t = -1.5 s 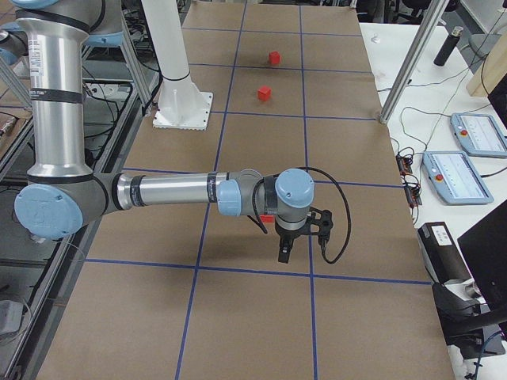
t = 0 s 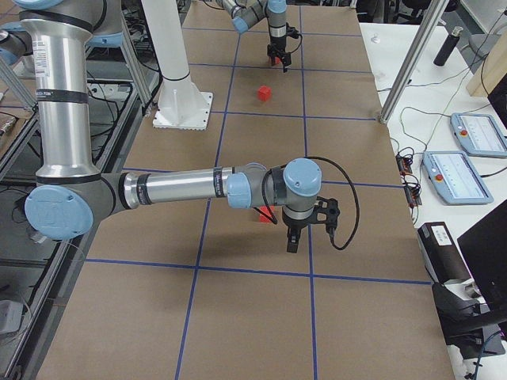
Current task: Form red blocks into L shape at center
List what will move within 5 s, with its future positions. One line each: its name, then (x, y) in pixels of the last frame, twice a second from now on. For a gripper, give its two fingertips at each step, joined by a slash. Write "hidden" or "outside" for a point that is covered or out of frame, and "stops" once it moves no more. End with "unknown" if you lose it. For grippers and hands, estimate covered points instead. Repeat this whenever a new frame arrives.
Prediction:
red block: (264, 93) (264, 93) (264, 93) (264, 93) (264, 93) (264, 93) (266, 92) (272, 86) (280, 89) (288, 97) (294, 105)
robot's left gripper: (273, 66)/(284, 72) (260, 76)/(271, 84) (257, 80)/(268, 88) (259, 81)/(270, 89) (260, 85)/(271, 93) (257, 87)/(268, 96) (258, 89)/(267, 96) (265, 83)/(272, 87) (275, 81)/(279, 86) (285, 97)/(286, 103) (292, 100)/(292, 107)

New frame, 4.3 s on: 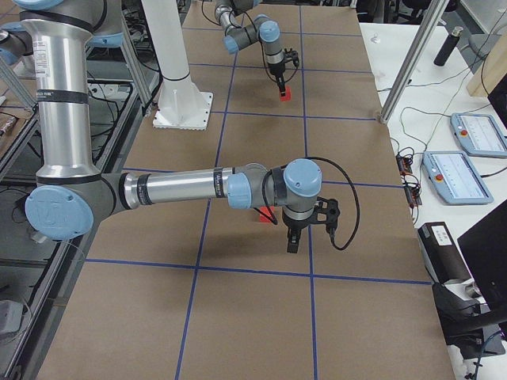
red block: (285, 93) (293, 104) (296, 105) (296, 106) (295, 107) (295, 109) stops
robot's left gripper: (282, 90)/(283, 97) (291, 100)/(291, 107) (294, 100)/(293, 107) (294, 102)/(294, 109) (294, 103)/(294, 110) (293, 104)/(292, 111) (292, 105)/(292, 112) (292, 106)/(291, 113) (291, 106)/(291, 113) (290, 106)/(290, 114) (292, 101)/(291, 112)

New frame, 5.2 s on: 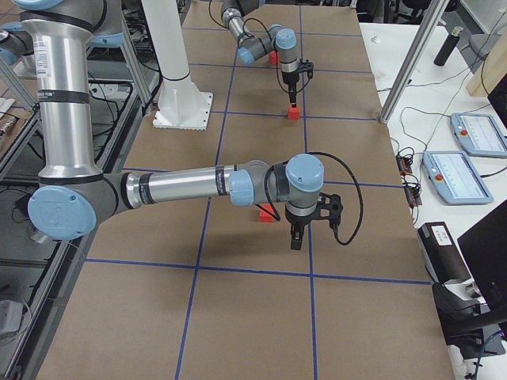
red block: (267, 214) (267, 214) (267, 214) (267, 214) (267, 214) (267, 214) (267, 214) (267, 214) (269, 209) (283, 174) (292, 143)
robot's left gripper: (294, 97)/(294, 107) (301, 85)/(302, 95) (311, 72)/(313, 80) (315, 60)/(319, 68) (315, 52)/(317, 60) (317, 50)/(319, 58) (317, 49)/(320, 57) (317, 49)/(320, 57) (318, 47)/(321, 55) (319, 44)/(322, 52) (323, 33)/(324, 42)
robot's right gripper: (298, 217)/(296, 244) (306, 207)/(306, 234) (292, 206)/(295, 232) (274, 192)/(272, 216) (263, 198)/(262, 219) (264, 200)/(264, 220) (266, 201)/(266, 221) (266, 204)/(267, 223) (270, 207)/(270, 218) (286, 182)/(286, 194) (291, 132)/(293, 142)

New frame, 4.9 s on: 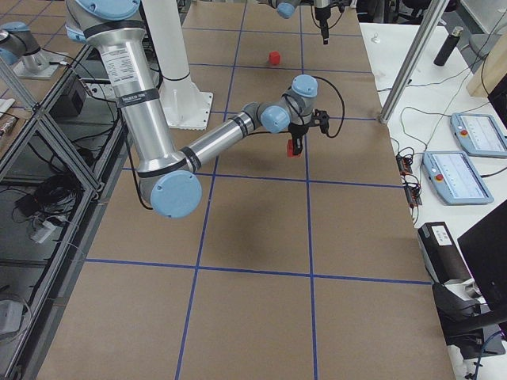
red block: (294, 148) (286, 127) (278, 107) (272, 93) (275, 99) (277, 104) (278, 104) (280, 105) (281, 107) stops
robot's left gripper: (322, 36)/(324, 45) (320, 26)/(320, 34) stops
robot's right gripper: (294, 143)/(295, 153) (280, 110)/(282, 118) (270, 92)/(271, 99) (274, 90)/(274, 98) (276, 97)/(276, 104) (277, 101)/(277, 108) (279, 102)/(279, 109) (281, 102)/(281, 109) stops

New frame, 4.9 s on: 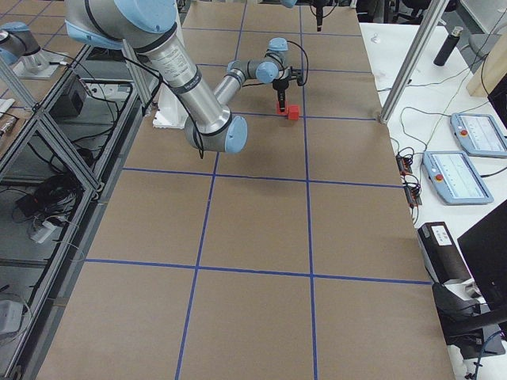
robot's right gripper: (282, 105)/(282, 112) (283, 106)/(283, 112) (285, 106)/(286, 112) (285, 106)/(286, 113) (285, 106)/(286, 113) (286, 107)/(287, 114) (287, 107)/(287, 114) (287, 107)/(288, 114) (287, 107)/(288, 114) (287, 104)/(289, 115) (290, 96)/(292, 108)

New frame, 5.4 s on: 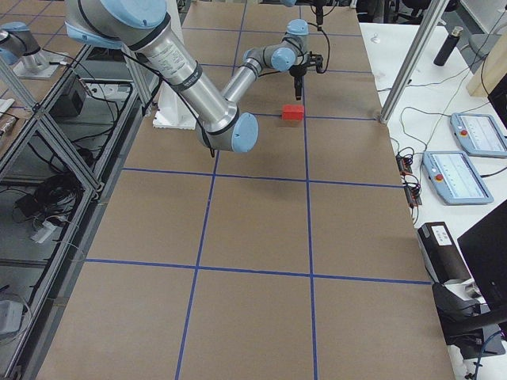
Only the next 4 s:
robot's left gripper: (317, 24)/(318, 31) (303, 28)/(304, 36) (282, 43)/(286, 52) (277, 44)/(281, 53) (275, 46)/(279, 55) (272, 49)/(276, 59) (272, 51)/(276, 60) (273, 52)/(277, 61) (274, 55)/(276, 60)
robot's right gripper: (298, 86)/(299, 100) (310, 95)/(311, 109) (315, 112)/(317, 127) (315, 114)/(317, 129) stops

